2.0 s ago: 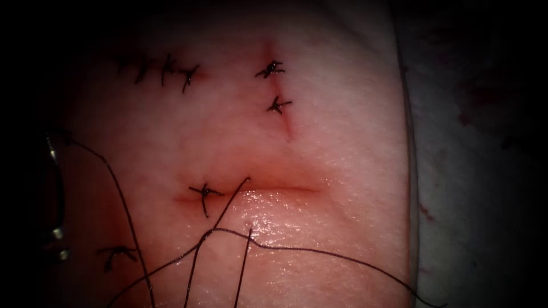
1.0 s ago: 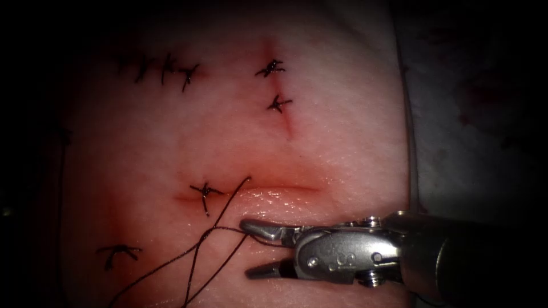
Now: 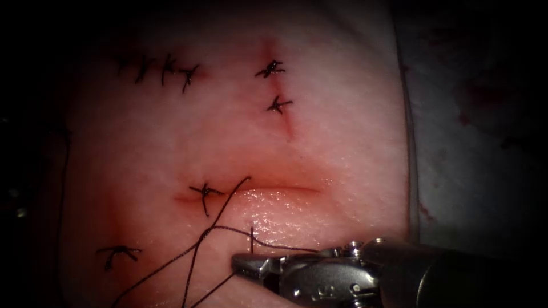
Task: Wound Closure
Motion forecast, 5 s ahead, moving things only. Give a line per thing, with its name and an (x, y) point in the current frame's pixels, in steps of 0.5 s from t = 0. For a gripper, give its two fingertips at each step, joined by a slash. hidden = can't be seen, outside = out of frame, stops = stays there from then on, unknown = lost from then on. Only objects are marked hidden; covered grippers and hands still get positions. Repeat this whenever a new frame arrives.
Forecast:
curved suture needle: (11, 158) (31, 163) (40, 162) hidden hidden hidden hidden hidden (74, 156) (79, 160) (81, 161)
black suture thread: (208, 240) (216, 237) (223, 233) (234, 239) (236, 241) (236, 241) (234, 241) (232, 235) (231, 229) stops
left gripper: (19, 193)/(27, 212) (40, 196)/(47, 215) (49, 192)/(55, 211) outside outside outside outside outside (86, 178)/(90, 195) (91, 181)/(95, 198) (93, 182)/(97, 199)
right gripper: (233, 259)/(234, 268) outside (245, 269)/(254, 307) (292, 269)/(298, 307) (341, 233)/(334, 292) (285, 206)/(279, 261) (257, 216)/(255, 234) outside outside outside (247, 304)/(257, 307)

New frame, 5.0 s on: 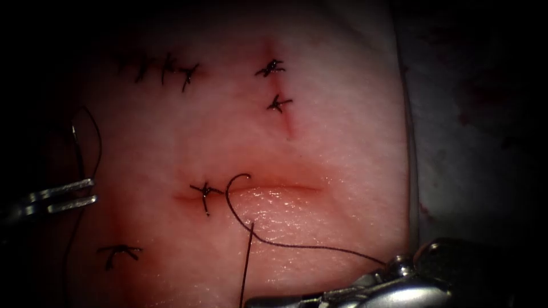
black suture thread: (231, 228) (231, 228) (231, 228) (230, 228) (193, 222) (183, 219) (182, 218) (182, 218) (177, 217) (157, 206) (158, 203)
left gripper: (93, 182)/(97, 199) (93, 182)/(97, 199) (94, 183)/(98, 200) (97, 182)/(100, 200) (101, 184)/(104, 201) (102, 185)/(105, 203) stops
right gripper: (247, 304)/(257, 307) (249, 255)/(261, 285) (241, 242)/(246, 263) (246, 274)/(246, 282) outside outside (256, 235)/(269, 280) (238, 233)/(248, 276) (231, 285)/(234, 300) outside outside

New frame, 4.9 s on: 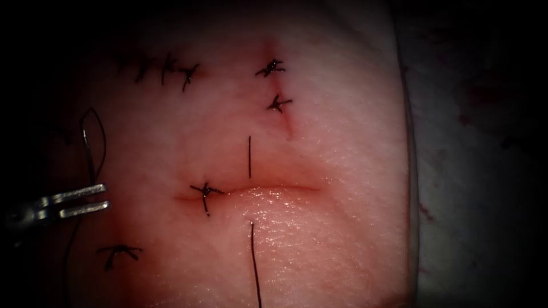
curved suture needle: (90, 163) (90, 163) (96, 163) (98, 163) (100, 163) (101, 163) (106, 158) (127, 131) (150, 112) (193, 118) (215, 127)
black suture thread: (154, 203) (174, 204) (175, 204) (176, 204) (176, 204) (176, 204) (169, 200) (166, 192) (168, 192) (171, 193) (173, 193)
left gripper: (105, 187)/(109, 204) (105, 187)/(110, 205) (112, 189)/(115, 206) (115, 190)/(119, 208) (117, 190)/(120, 207) (119, 192)/(123, 209) (124, 183)/(127, 200) (148, 149)/(152, 165) (180, 118)/(184, 132) (161, 116)/(176, 169) (173, 174)/(188, 244)
right gripper: outside (328, 234)/(329, 289) (305, 155)/(288, 201) (274, 136)/(255, 168) (253, 146)/(236, 175) (248, 157)/(245, 166) (245, 133)/(243, 141) (246, 118)/(243, 125) (265, 89)/(252, 116) (302, 74)/(288, 111) (316, 124)/(307, 164)

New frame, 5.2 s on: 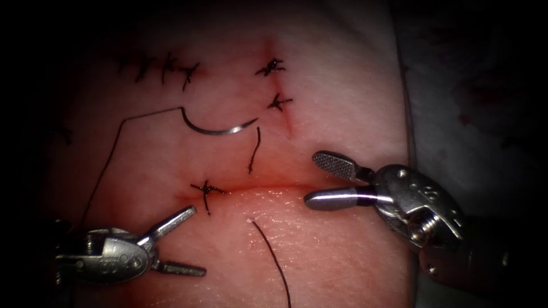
left gripper: (195, 209)/(205, 272) (295, 258)/(290, 304) outside outside (277, 252)/(277, 261) (266, 248)/(266, 272) (261, 228)/(257, 305) (289, 273)/(283, 307) outside (211, 260)/(211, 270) (163, 221)/(163, 231)
right gripper: (313, 157)/(305, 200) (337, 175)/(328, 219) (320, 178)/(310, 222) (291, 179)/(283, 226) (256, 178)/(250, 232) (232, 191)/(229, 225) (237, 195)/(236, 204) (245, 171)/(244, 180) (245, 174)/(244, 183) (251, 179)/(246, 208) (254, 172)/(247, 231)

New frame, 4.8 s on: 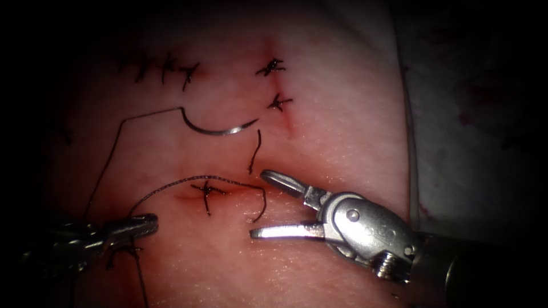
black suture thread: (160, 191) (167, 189) (168, 188) (168, 189) (169, 190) (171, 184) (175, 184) (164, 185) (154, 186) (150, 182) (146, 183)
left gripper: (157, 218)/(157, 228) (173, 225)/(173, 236) (178, 229)/(178, 240) (181, 241)/(182, 252) (182, 246)/(182, 258) (160, 196)/(181, 298) (200, 240)/(200, 301) (171, 230)/(171, 266) (141, 220)/(142, 230) (134, 216)/(134, 228) (123, 211)/(124, 222)
right gripper: (262, 174)/(251, 234) (243, 170)/(242, 227) (243, 165)/(243, 222) (247, 155)/(246, 212) (240, 151)/(237, 205) (247, 146)/(245, 156) (252, 142)/(250, 151) (251, 164)/(250, 175) (251, 187)/(249, 198) (255, 114)/(241, 173) (205, 130)/(205, 139)

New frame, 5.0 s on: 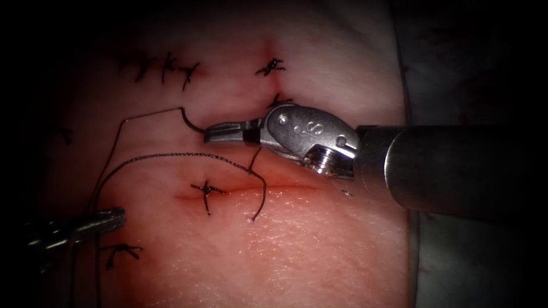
black suture thread: (146, 183) (152, 181) (159, 184) (165, 189) (167, 192) (170, 194) (163, 201) (159, 200) (160, 198) (156, 199) (155, 200)
left gripper: (123, 211)/(124, 222) (156, 183)/(157, 194) (183, 191)/(184, 200) (206, 212)/(206, 220) (214, 231)/(214, 240) (223, 254)/(223, 264) (219, 224)/(218, 236) (218, 169)/(217, 181) (225, 155)/(223, 167) (222, 169)/(219, 179) (224, 183)/(221, 192)
right gripper: (205, 130)/(205, 139) (192, 175)/(190, 184) (186, 175)/(184, 185) (174, 173)/(173, 182) (157, 159)/(158, 200) (166, 157)/(165, 202) (185, 188)/(185, 232) (196, 203)/(199, 248) (202, 210)/(206, 251) (203, 201)/(206, 228) (206, 187)/(207, 206)

